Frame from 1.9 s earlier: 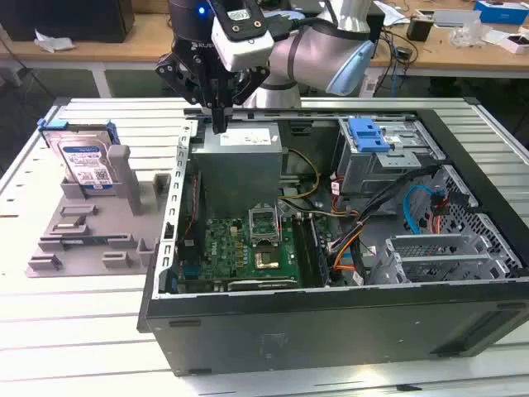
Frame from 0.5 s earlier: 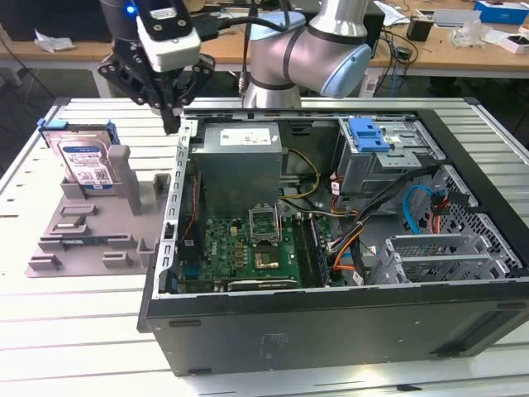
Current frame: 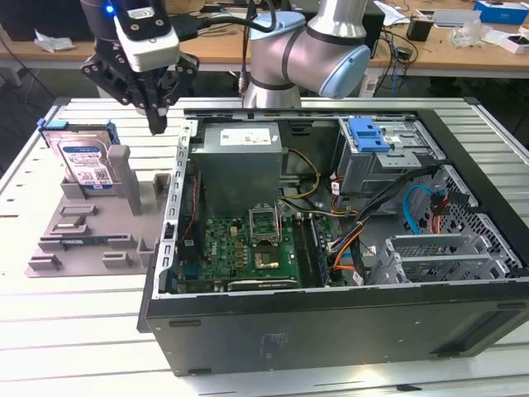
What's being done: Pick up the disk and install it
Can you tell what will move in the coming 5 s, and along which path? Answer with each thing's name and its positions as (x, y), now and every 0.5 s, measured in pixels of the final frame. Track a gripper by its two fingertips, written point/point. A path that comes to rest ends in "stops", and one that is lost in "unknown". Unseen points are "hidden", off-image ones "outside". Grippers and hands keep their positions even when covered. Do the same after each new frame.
gripper: (166, 132)/(165, 132) (157, 132)/(157, 132) (148, 132)/(147, 132) (137, 133)/(137, 133) (127, 133)/(126, 133) (118, 133)/(117, 133) (110, 133)/(109, 133) (99, 133)/(98, 133) (90, 133)/(90, 133) (79, 134)/(79, 134) (71, 134)/(70, 134)

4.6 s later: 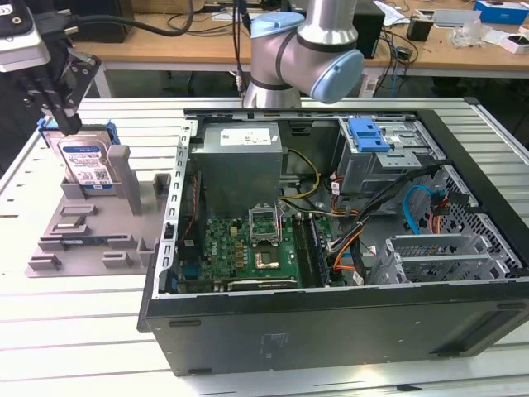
gripper: (77, 134)/(77, 134) (69, 134)/(68, 134) (60, 134)/(59, 134) (53, 134)/(52, 134) (46, 134)/(45, 134) (35, 134)/(35, 134) (25, 135)/(25, 135) (16, 135)/(16, 135) (7, 135)/(7, 135) outside outside

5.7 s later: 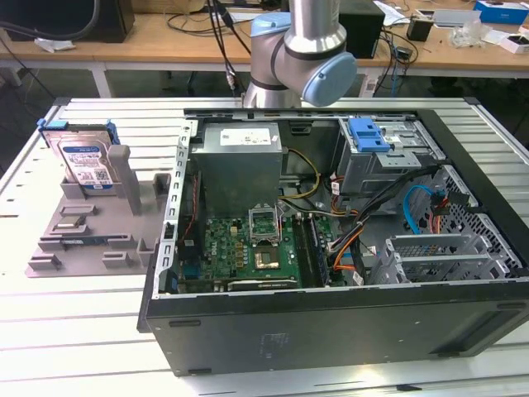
gripper: outside outside outside outside outside outside outside (5, 125)/(4, 125) (13, 120)/(13, 120) stops

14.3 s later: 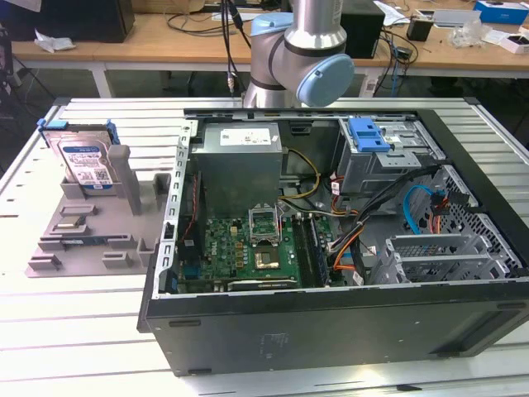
gripper: (12, 119)/(12, 119) (12, 119)/(11, 119) (11, 119)/(11, 119) (12, 117)/(11, 120) (16, 110)/(6, 127) (16, 110)/(6, 127) (18, 108)/(8, 124) (25, 101)/(15, 117) (28, 99)/(18, 114) (30, 96)/(21, 111) (33, 94)/(23, 109)

